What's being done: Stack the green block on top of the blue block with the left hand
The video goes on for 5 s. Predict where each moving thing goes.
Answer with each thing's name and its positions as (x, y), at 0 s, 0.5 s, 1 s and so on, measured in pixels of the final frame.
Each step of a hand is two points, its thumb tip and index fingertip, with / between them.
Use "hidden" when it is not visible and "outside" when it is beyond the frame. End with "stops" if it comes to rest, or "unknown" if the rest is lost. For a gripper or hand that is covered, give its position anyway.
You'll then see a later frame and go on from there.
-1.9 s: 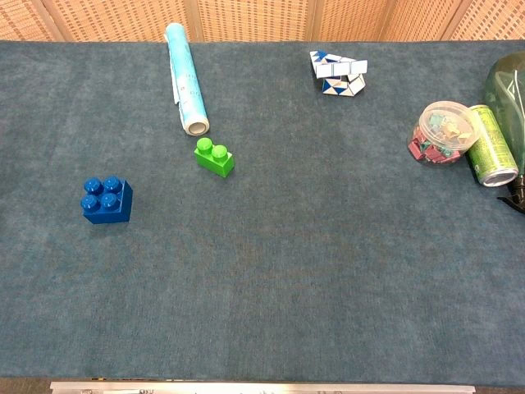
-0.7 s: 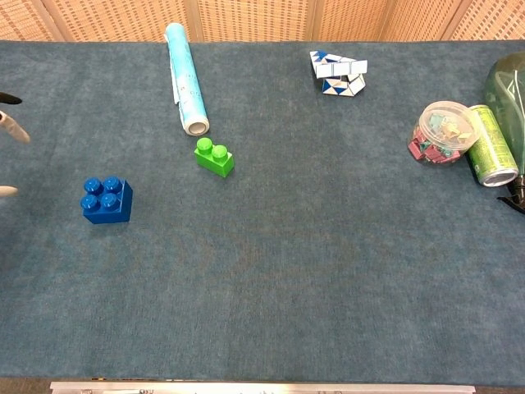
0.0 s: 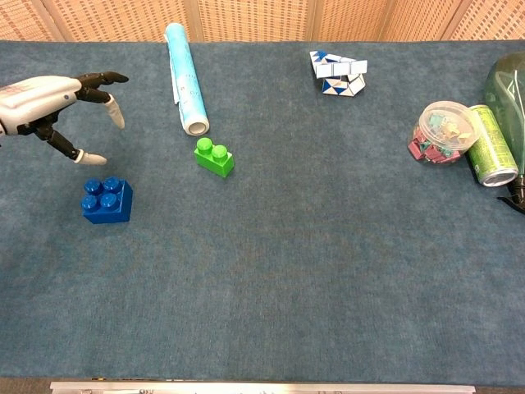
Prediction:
green block: (214, 158) (214, 158) (214, 158) (214, 158) (214, 158) (214, 158) (212, 162) (207, 161) (189, 150) (151, 138) (136, 137)
left robot hand: (105, 161)/(123, 126) (147, 157)/(167, 129) (168, 162)/(202, 120) (183, 168)/(215, 134) (195, 172)/(226, 141) (198, 169)/(220, 146) (199, 170)/(216, 150) (197, 168)/(210, 150) (179, 157)/(190, 138) (143, 148)/(153, 125) (130, 148)/(135, 122)

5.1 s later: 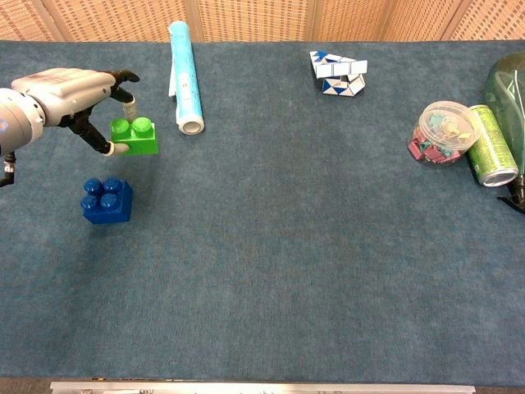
green block: (135, 137) (112, 139) (95, 150) (91, 164) (96, 170) (95, 172) (94, 174) (94, 178) (90, 180) (88, 185) (90, 188)
left robot hand: (128, 149)/(132, 122) (107, 150)/(109, 122) (89, 163)/(91, 135) (85, 175)/(88, 149) (89, 181)/(94, 156) (89, 183)/(93, 158) (87, 184)/(91, 160) (87, 188)/(92, 164) (84, 191)/(87, 167) (83, 195)/(85, 171) (86, 199)/(88, 175)

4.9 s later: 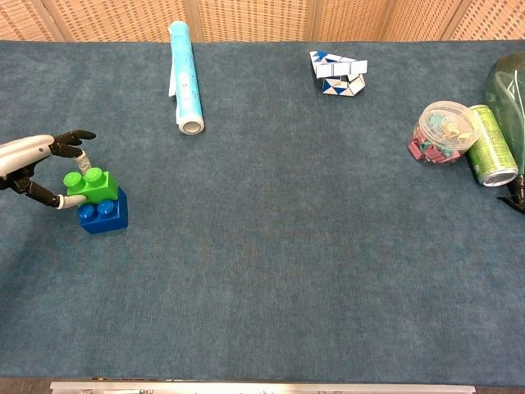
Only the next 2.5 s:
left robot hand: (85, 199)/(88, 174) (86, 202)/(89, 178) (84, 201)/(103, 170) (64, 181)/(80, 148) (52, 169)/(67, 135) outside

